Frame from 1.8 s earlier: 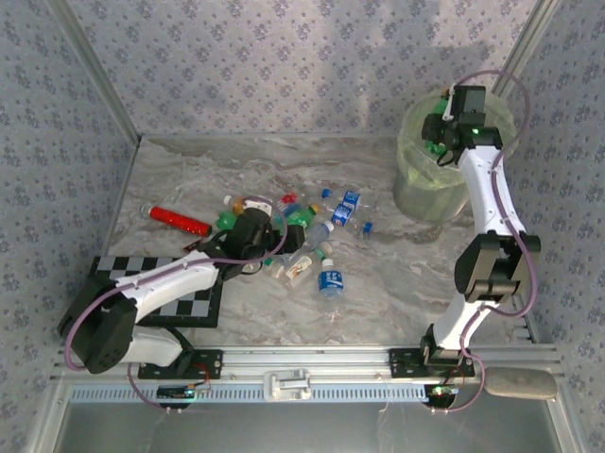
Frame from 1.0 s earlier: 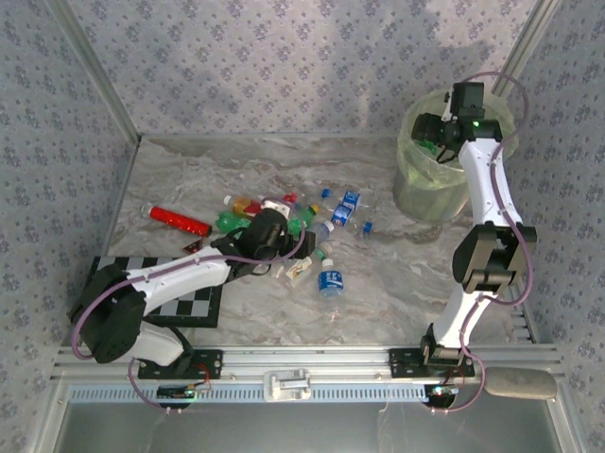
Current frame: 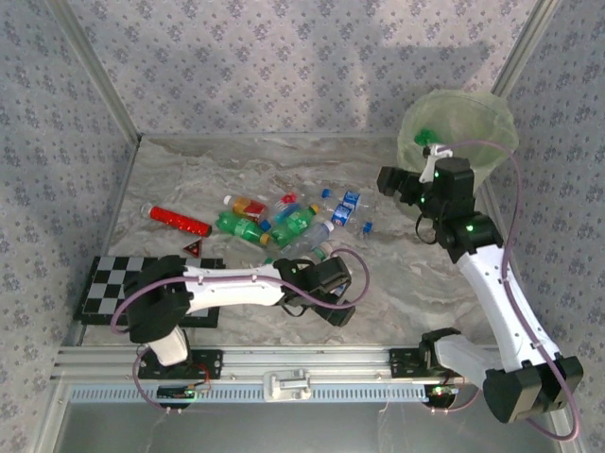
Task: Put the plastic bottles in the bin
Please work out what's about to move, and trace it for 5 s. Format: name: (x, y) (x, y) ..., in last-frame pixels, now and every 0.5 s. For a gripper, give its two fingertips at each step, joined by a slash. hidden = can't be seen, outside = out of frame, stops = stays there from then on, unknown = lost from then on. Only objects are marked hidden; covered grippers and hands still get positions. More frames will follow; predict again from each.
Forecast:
blue-label bottle with white cap: (331, 289) (334, 288) (340, 285) (340, 283) (333, 255) (326, 226) (322, 208) (325, 204) (327, 200) (359, 168) (443, 109)
robot's left gripper: (317, 291)/(345, 312) (318, 294)/(343, 312) (321, 292)/(339, 304) (325, 290)/(341, 302) (319, 273)/(335, 282) (315, 231)/(329, 237) (312, 216)/(327, 223) (312, 215)/(327, 222) (301, 215)/(325, 225) (254, 214)/(285, 214) (240, 228)/(270, 222)
robot's right gripper: (386, 171)/(421, 177) (380, 189)/(413, 196) (379, 188)/(411, 196) (379, 188)/(412, 196) (378, 186)/(410, 194) (351, 177)/(374, 183) (318, 196)/(337, 198) (309, 200)/(325, 201) (311, 199)/(322, 199) (349, 160)/(364, 159) (434, 96)/(456, 99)

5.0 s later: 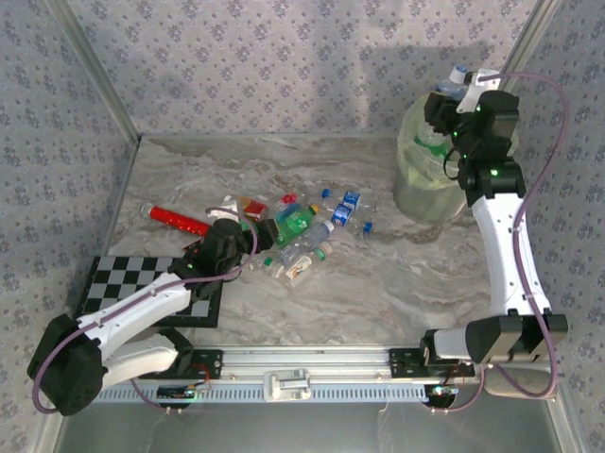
blue-label bottle with white cap: (443, 109) (446, 127) (433, 143) (431, 149) hidden hidden hidden hidden hidden hidden hidden
clear square bottle with green neck band: (304, 265) (304, 265) (304, 265) (304, 265) (304, 265) (304, 265) (304, 265) (304, 265) (306, 263) (306, 251) (297, 221)
robot's left gripper: (240, 228)/(270, 222) (239, 233)/(269, 226) (238, 235)/(269, 228) (239, 236)/(270, 229) (247, 234)/(278, 229) (269, 248)/(299, 252) (291, 262)/(318, 276) (293, 269)/(318, 283) (297, 272)/(314, 282) (301, 268)/(315, 276) (287, 229)/(302, 233)
robot's right gripper: (435, 95)/(457, 99) (441, 113)/(461, 117) (422, 139)/(442, 145) (427, 117)/(463, 126) (389, 135)/(425, 139) (341, 182)/(372, 182) (348, 184)/(380, 184) (350, 185)/(383, 186) (351, 188)/(383, 189) (352, 186)/(384, 187) (338, 180)/(364, 182)

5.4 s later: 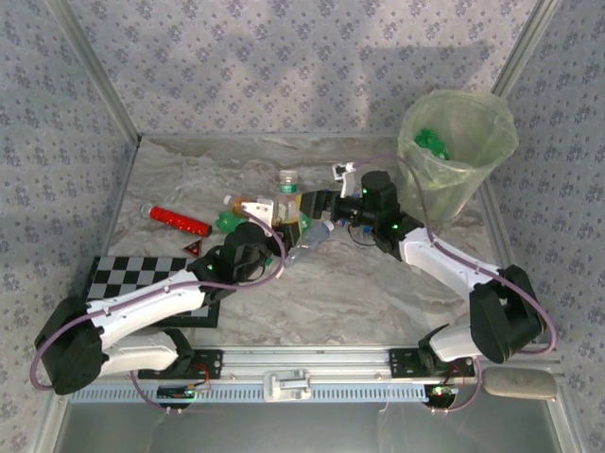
clear square bottle with green neck band: (288, 206) (286, 208) (285, 210) (303, 191) (344, 146) (418, 116) (449, 122) hidden hidden hidden hidden
robot's left gripper: (280, 218)/(295, 221) (276, 222)/(291, 224) (278, 223)/(293, 225) (272, 221)/(296, 226) (248, 214)/(280, 212) (263, 227)/(293, 226) (262, 229)/(293, 229) (260, 229)/(291, 229) (259, 229)/(290, 228) (258, 230)/(288, 228) (268, 233)/(298, 233)
robot's right gripper: (298, 199)/(315, 198) (278, 205)/(292, 204) (275, 208)/(288, 207) (282, 206)/(293, 204) (328, 155)/(345, 151) (411, 106)/(433, 106) (452, 109)/(473, 115) (436, 130)/(460, 141) (445, 114)/(479, 129) (377, 150)/(411, 155) (346, 178)/(379, 178)

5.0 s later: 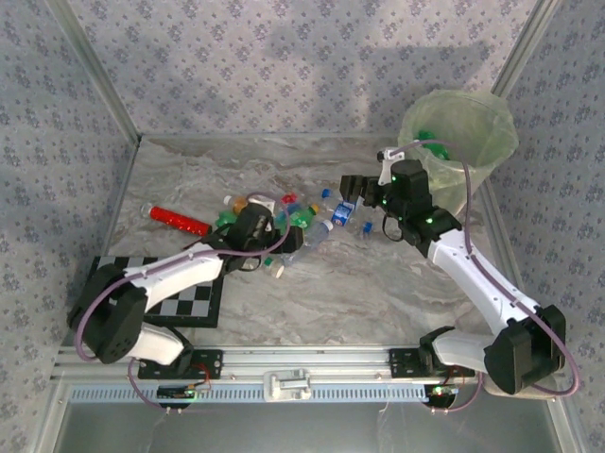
clear unlabelled bottle with white cap: (306, 243) (306, 243) (306, 243) (308, 244) (309, 241) (308, 219) (306, 210) (305, 210) (321, 202) (389, 139) (420, 137)
robot's left gripper: (268, 234)/(298, 234) (281, 243)/(311, 246) (285, 252)/(314, 257) (293, 254)/(314, 259) (300, 254)/(313, 258) (299, 230)/(312, 234) (298, 227)/(310, 231) (297, 226)/(311, 230) (274, 219)/(303, 223) (244, 227)/(273, 221) (239, 235)/(268, 226)
robot's right gripper: (346, 178)/(379, 178) (338, 187)/(370, 186) (335, 189)/(367, 187) (335, 188)/(366, 186) (335, 191)/(366, 188) (323, 187)/(350, 186) (301, 194)/(322, 194) (297, 195)/(309, 197) (313, 185)/(326, 185) (385, 119)/(402, 119) (466, 89)/(488, 94)

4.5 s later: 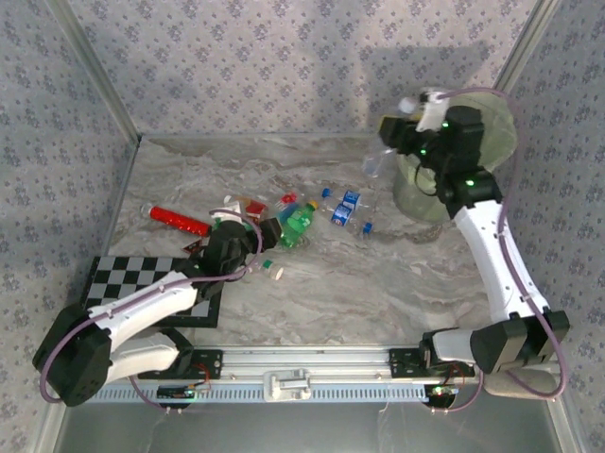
clear unlabelled bottle with white cap: (389, 139) (420, 137) (452, 135) (444, 143) hidden hidden hidden (441, 151) stops
clear square bottle with green neck band: (253, 260) (253, 260) (253, 260) (253, 260) (253, 260) (253, 260) (253, 260) (253, 260) (253, 260) (252, 254) (249, 244)
robot's left gripper: (244, 227)/(274, 221) (239, 235)/(268, 226) (239, 236)/(267, 225) (238, 236)/(265, 225) (236, 239)/(263, 227) (235, 241)/(262, 228) (221, 256)/(247, 238) (221, 266)/(241, 242) (236, 268)/(252, 244) (235, 272)/(248, 249) (239, 269)/(249, 251)
robot's right gripper: (383, 119)/(399, 120) (466, 89)/(487, 94) (459, 108)/(478, 114) (439, 122)/(457, 128) (443, 114)/(478, 127) (429, 112)/(467, 123) (350, 154)/(385, 153) (346, 168)/(380, 166) (347, 174)/(382, 173) (350, 177)/(384, 176) (350, 180)/(384, 179)

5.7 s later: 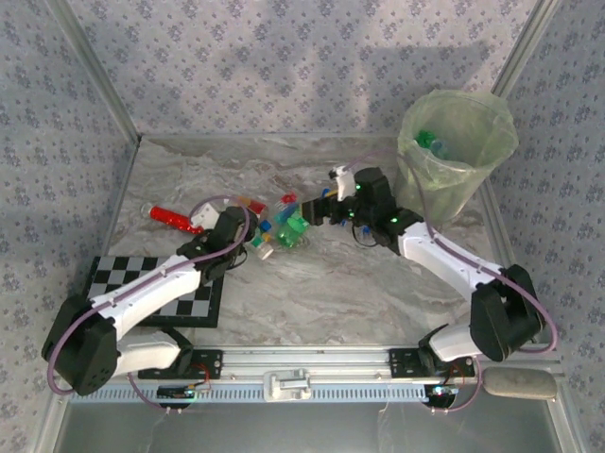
clear square bottle with green neck band: (245, 231) (244, 222) (245, 221) (246, 221) (265, 208) (325, 163) (419, 123) (460, 118) (452, 128) (435, 138) (433, 138)
robot's left gripper: (234, 230)/(246, 214) (231, 218)/(242, 203) (239, 222)/(249, 207) (239, 222)/(249, 207) (229, 224)/(245, 199) (233, 232)/(254, 212) (274, 221)/(300, 210) (283, 229)/(309, 220) (284, 228)/(311, 219) (284, 229)/(311, 220) (266, 219)/(295, 212)
robot's right gripper: (302, 206)/(326, 197) (255, 239)/(270, 228) (252, 242)/(265, 235) (253, 244)/(261, 239) (264, 235)/(272, 231) (321, 185)/(332, 180) (414, 140)/(430, 140) (454, 137)/(468, 142) (446, 141)/(463, 147) (439, 131)/(474, 144) (401, 137)/(439, 143)

